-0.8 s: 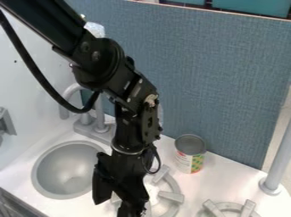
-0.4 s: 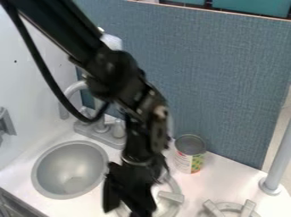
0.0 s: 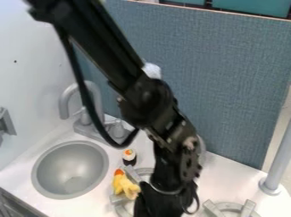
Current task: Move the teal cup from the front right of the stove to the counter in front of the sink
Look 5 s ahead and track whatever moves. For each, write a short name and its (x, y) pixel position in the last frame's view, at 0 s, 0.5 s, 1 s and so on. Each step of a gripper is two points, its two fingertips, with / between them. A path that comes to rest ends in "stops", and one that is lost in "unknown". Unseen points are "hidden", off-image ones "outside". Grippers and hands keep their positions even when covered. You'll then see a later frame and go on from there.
teal cup: hidden hidden hidden hidden hidden hidden hidden (69, 200) (83, 203) (82, 209) (82, 209)
black robot gripper: outside outside outside outside outside outside outside (75, 210)/(79, 215) (90, 210)/(95, 215) (85, 203)/(97, 214) (83, 186)/(100, 206)

